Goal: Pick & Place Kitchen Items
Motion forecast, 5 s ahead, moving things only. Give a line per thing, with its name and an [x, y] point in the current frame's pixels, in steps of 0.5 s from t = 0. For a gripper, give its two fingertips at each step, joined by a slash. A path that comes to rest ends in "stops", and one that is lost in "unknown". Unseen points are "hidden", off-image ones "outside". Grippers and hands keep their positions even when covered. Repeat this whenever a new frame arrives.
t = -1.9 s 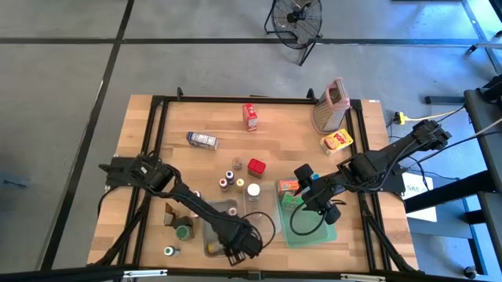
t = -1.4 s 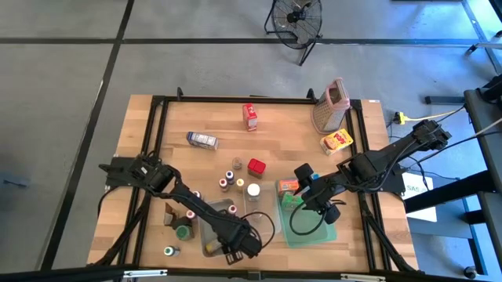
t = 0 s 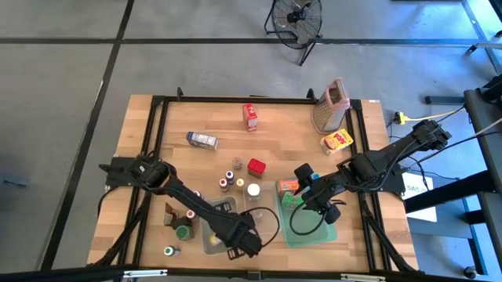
yellow-capped small bottle: [217, 239] hidden hidden [225, 228] [224, 223] [229, 220] [230, 220] stops
robot's left gripper: [228, 227]/[230, 234] [233, 216]/[236, 224] [231, 225]/[236, 233] [224, 217]/[229, 224] [225, 216]/[230, 223] [230, 212]/[235, 219] [234, 211]/[239, 218] stops

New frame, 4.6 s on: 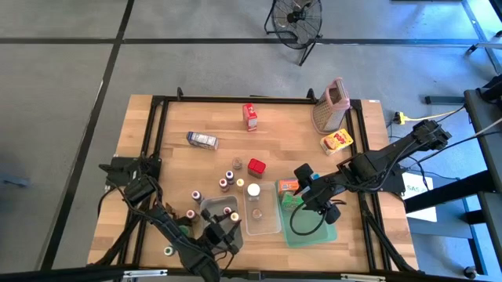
robot's left gripper: [235, 211]/[241, 219] [234, 212]/[240, 220] [234, 214]/[239, 222] [233, 214]/[240, 222] [233, 213]/[240, 223] [236, 207]/[244, 216] [237, 206]/[245, 215] [244, 208]/[251, 218] [244, 202]/[250, 213] [235, 179]/[237, 193] [219, 149]/[222, 164]
robot's right gripper: [303, 208]/[295, 195] [303, 208]/[295, 195] [303, 208]/[295, 195] [303, 208]/[295, 195] [303, 208]/[295, 195] [303, 208]/[295, 195] [303, 208]/[295, 195] [303, 208]/[295, 195] [302, 208]/[294, 195] [293, 195]/[288, 181] [298, 194]/[294, 180]

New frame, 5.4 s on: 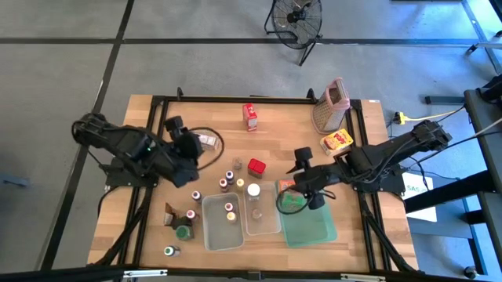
robot's left gripper: [200, 137]/[204, 150] [181, 132]/[186, 144] [182, 138]/[186, 149] [186, 138]/[190, 149] [187, 139]/[191, 150] [191, 141]/[195, 152] [191, 141]/[195, 152] [191, 142]/[195, 152] [191, 142]/[195, 152] [191, 142]/[195, 153] [192, 146]/[194, 157]
robot's right gripper: [291, 188]/[287, 174] [286, 200]/[281, 185] [270, 177]/[271, 162] [256, 160]/[259, 147] [255, 167]/[258, 151] [255, 172]/[258, 156] [256, 175]/[258, 160] [256, 173]/[258, 162] [257, 167]/[259, 156] [260, 159]/[264, 148] [261, 171]/[269, 161]

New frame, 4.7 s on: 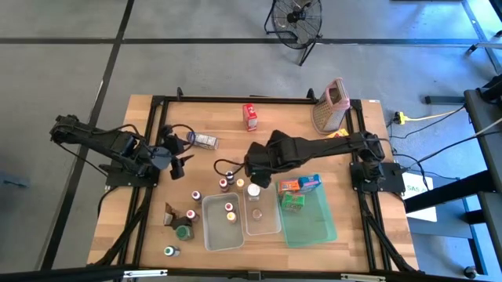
robot's left gripper: [191, 144]/[194, 155] [192, 149]/[194, 161] [193, 156]/[192, 167] [193, 161]/[191, 173] stops
robot's right gripper: [262, 162]/[267, 151] [262, 177]/[271, 168] [267, 188]/[278, 182] [265, 197]/[277, 193] [269, 196]/[281, 193] [271, 195]/[284, 192] [270, 195]/[282, 192] [268, 196]/[280, 193] [267, 196]/[279, 193] stops

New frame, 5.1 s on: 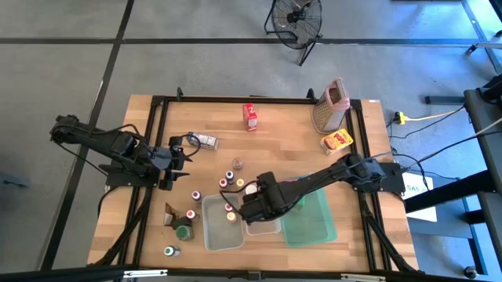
robot's left gripper: [193, 162]/[190, 174] [193, 162]/[190, 174] [192, 164]/[190, 176] [192, 165]/[189, 176] [192, 165]/[189, 176] [197, 165]/[195, 176] [202, 164]/[200, 176] [195, 175]/[191, 186] [194, 185]/[189, 196] [196, 188]/[193, 199] [198, 189]/[195, 200]
robot's right gripper: [263, 195]/[275, 192] [263, 196]/[275, 193] [263, 197]/[275, 193] [261, 197]/[274, 192] [261, 195]/[274, 189] [262, 188]/[272, 179] [254, 183]/[262, 172] [252, 172]/[258, 160] [243, 167]/[250, 155] stops

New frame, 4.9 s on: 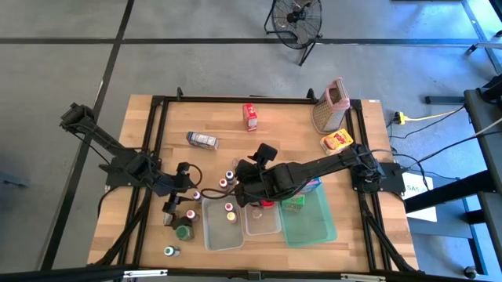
purple-capped small bottle: [197, 197] [197, 197] [197, 197] [197, 196] [196, 194] [195, 190] [194, 185] [193, 183] hidden hidden hidden
robot's left gripper: [198, 190]/[194, 201] [199, 188]/[196, 199] [202, 191]/[199, 202] [201, 192]/[199, 200] [201, 193]/[200, 199] [201, 193]/[199, 199] [199, 183]/[198, 188] [201, 179]/[199, 185] [213, 199]/[209, 205] [224, 207]/[220, 212] [223, 207]/[219, 212]
robot's right gripper: [243, 169]/[249, 156] [243, 169]/[249, 156] [243, 169]/[249, 157] [242, 169]/[249, 157] [243, 169]/[249, 157] [243, 168]/[248, 158] [245, 168]/[250, 159] [253, 168]/[257, 161] [261, 168]/[265, 163] stops

